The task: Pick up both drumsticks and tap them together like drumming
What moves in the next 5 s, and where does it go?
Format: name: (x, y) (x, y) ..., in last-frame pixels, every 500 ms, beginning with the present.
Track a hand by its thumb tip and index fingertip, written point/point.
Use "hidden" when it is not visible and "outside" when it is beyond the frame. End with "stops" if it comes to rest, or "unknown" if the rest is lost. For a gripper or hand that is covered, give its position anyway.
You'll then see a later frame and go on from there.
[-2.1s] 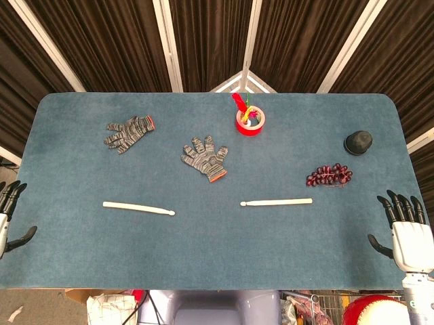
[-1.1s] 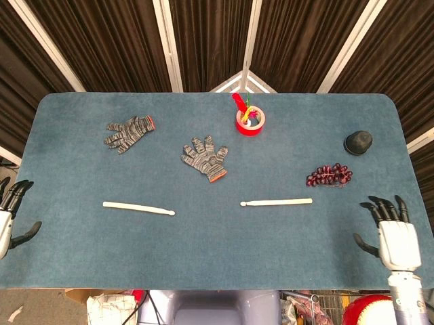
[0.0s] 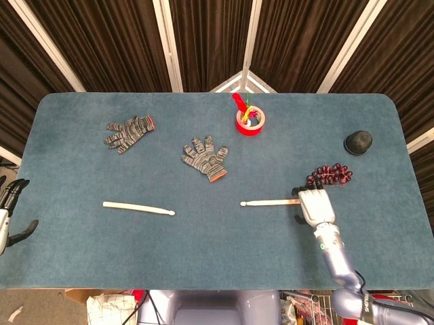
wooden drumstick: (277, 202) (277, 202) (277, 202) (277, 202) (277, 202) (277, 203) (275, 202) (275, 201) (274, 200) (272, 198) (268, 193)
right robot hand: (296, 217)/(293, 193) (295, 209)/(292, 189) (300, 208)/(298, 193) (300, 207)/(299, 196) (299, 206)/(298, 196) (299, 206)/(298, 198) (297, 207)/(296, 198) (296, 206)/(296, 199) (296, 207)/(295, 199) (294, 206)/(293, 198) (289, 205)/(289, 197)

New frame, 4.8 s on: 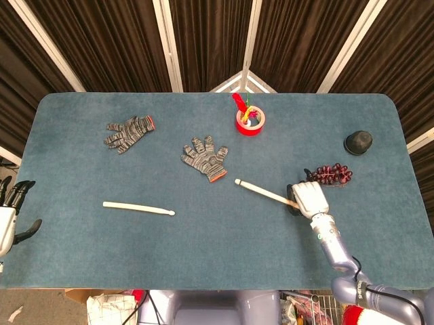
wooden drumstick: (269, 194) (266, 190) (274, 181) (282, 173) (280, 174) (281, 173) stops
left robot hand: (41, 220)/(35, 181) (45, 220)/(41, 182) (59, 216)/(60, 179) (78, 208)/(85, 174) (97, 207)/(107, 180) (107, 209)/(115, 192) (109, 208)/(115, 195) (112, 208)/(117, 198) (115, 209)/(119, 201) stops
right robot hand: (290, 207)/(290, 198) (288, 203)/(288, 195) (298, 196)/(299, 188) (305, 191)/(308, 182) stops

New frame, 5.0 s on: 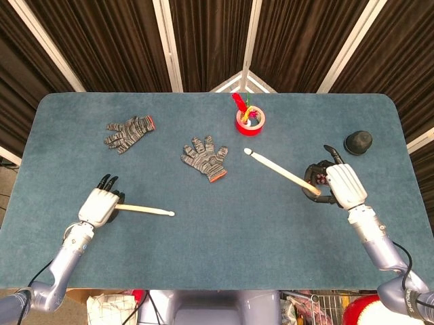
wooden drumstick: (138, 209) (138, 210) (137, 210) (135, 207) (138, 203) (142, 200) (150, 194) (164, 187) (170, 187) (171, 188) (176, 191)
wooden drumstick: (283, 172) (281, 172) (281, 173) (281, 173) (282, 171) (285, 170) (288, 165) (280, 157) (248, 159) (223, 172) (221, 168)
left robot hand: (117, 209)/(121, 203) (117, 210)/(119, 204) (115, 211)/(118, 204) (113, 208)/(116, 202) (115, 206)/(117, 199) (118, 203)/(120, 196) (127, 198)/(128, 191) (142, 193)/(142, 185) (147, 192)/(147, 185) (148, 193)/(148, 186) (154, 194)/(154, 187)
right robot hand: (304, 189)/(307, 181) (302, 190)/(304, 181) (302, 190)/(304, 181) (302, 190)/(304, 181) (302, 188)/(306, 180) (305, 187)/(309, 179) (308, 183)/(312, 175) (299, 177)/(303, 169) (270, 179)/(272, 171) (247, 189)/(249, 180) (245, 186)/(247, 177)

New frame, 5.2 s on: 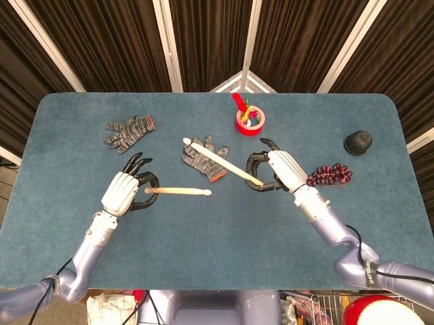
wooden drumstick: (178, 191) (180, 185) (191, 181) (201, 180) (205, 177) (207, 177) (187, 174) (150, 176) (127, 188) (134, 204) (138, 206)
wooden drumstick: (223, 162) (222, 166) (221, 168) (222, 169) (220, 172) (220, 175) (243, 172) (275, 183) (288, 204) (286, 211) (289, 220)
left robot hand: (156, 194)/(156, 187) (160, 190)/(159, 183) (171, 188)/(170, 181) (183, 187)/(181, 179) (188, 185)/(186, 177) (189, 185)/(188, 177) (167, 183)/(166, 175) (127, 185)/(126, 177) (103, 195)/(103, 188) (110, 205)/(113, 198) (113, 209)/(121, 194)
right robot hand: (247, 181)/(249, 173) (246, 185)/(248, 176) (245, 186)/(247, 178) (246, 188)/(248, 179) (245, 191)/(248, 182) (245, 193)/(247, 184) (268, 190)/(270, 181) (298, 198)/(300, 189) (311, 215)/(312, 208) (309, 220)/(309, 213) (315, 227)/(307, 204)

